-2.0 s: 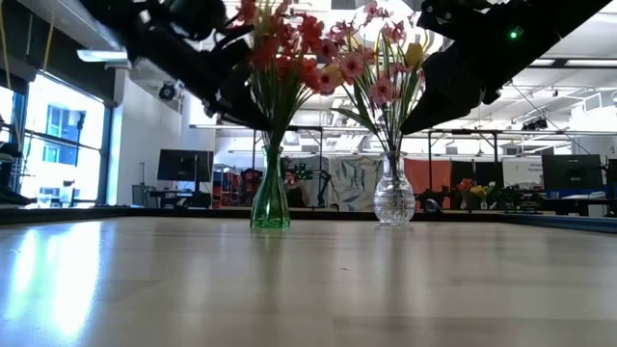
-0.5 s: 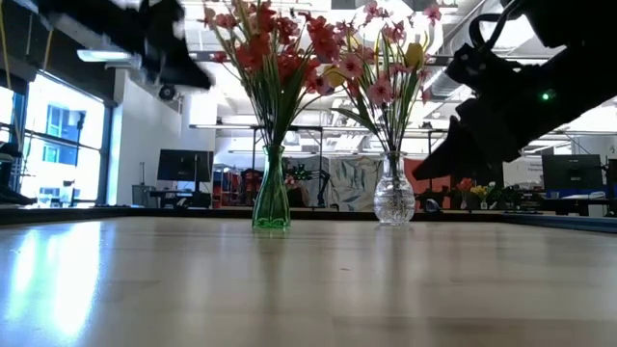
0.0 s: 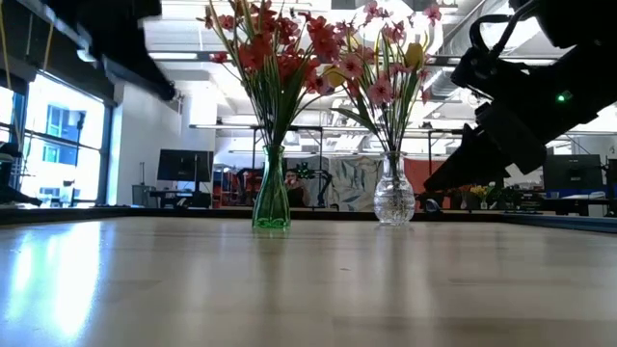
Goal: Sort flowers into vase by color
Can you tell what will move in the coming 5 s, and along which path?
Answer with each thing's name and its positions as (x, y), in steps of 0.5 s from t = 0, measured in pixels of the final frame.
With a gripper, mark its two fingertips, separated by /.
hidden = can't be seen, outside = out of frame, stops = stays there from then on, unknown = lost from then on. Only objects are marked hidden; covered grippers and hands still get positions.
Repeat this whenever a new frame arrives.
green glass vase: (272, 190) (272, 190) (272, 190) (237, 186) (202, 183) (187, 183) (185, 185) stops
bunch of red flowers: (274, 79) (274, 79) (276, 79) (244, 83) (212, 87) (198, 89) (194, 90) stops
robot's left gripper: (173, 94)/(173, 89) (223, 139)/(231, 137) (273, 175)/(290, 173) (275, 158)/(280, 158) (206, 158)/(211, 159) (186, 169)/(196, 170) (170, 176)/(185, 178) (173, 173)/(186, 163) (195, 142)/(202, 129) (204, 152)/(213, 141) (203, 169)/(213, 160)
robot's right gripper: (427, 187)/(430, 183) (425, 185)/(428, 182) (419, 184)/(424, 181) (420, 185)/(425, 182) (419, 183)/(423, 180) (414, 177)/(419, 174) (414, 178)/(420, 175) (449, 176)/(452, 176) (413, 167)/(428, 167) (386, 165)/(405, 165) (379, 170)/(392, 168)

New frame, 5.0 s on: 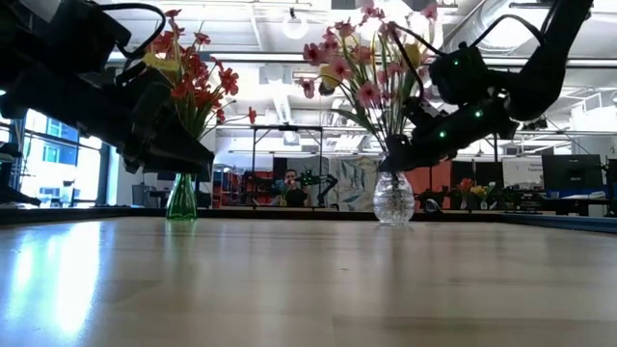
clear glass vase: (393, 191) (444, 189) (471, 190) stops
bunch of pink and yellow flowers: (376, 84) (424, 85) (462, 86) (458, 87) stops
robot's left gripper: (203, 169)/(213, 160) (203, 172)/(212, 163) (203, 168)/(214, 159) (203, 168)/(214, 158) (203, 168)/(214, 159) (203, 168)/(214, 159) (203, 168)/(214, 159) (206, 168)/(217, 159) (215, 112)/(219, 106) (177, 80)/(177, 80) (153, 89)/(153, 89)
robot's right gripper: (379, 170)/(392, 168) (430, 168)/(439, 168) (463, 169)/(474, 170) (457, 168)/(479, 170) (466, 162)/(486, 162) (466, 140)/(475, 146) (468, 89)/(468, 89) (486, 75)/(486, 75) (504, 74)/(504, 74) (503, 75)/(503, 75) (550, 37)/(550, 37)

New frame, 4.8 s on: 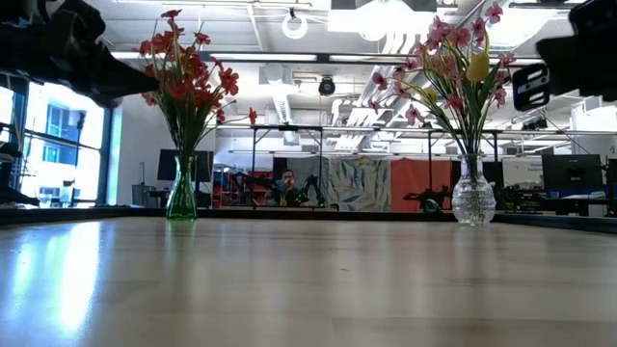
robot's right gripper: (535, 51)/(535, 51) (512, 68)/(512, 68) (502, 82)/(502, 82) stops

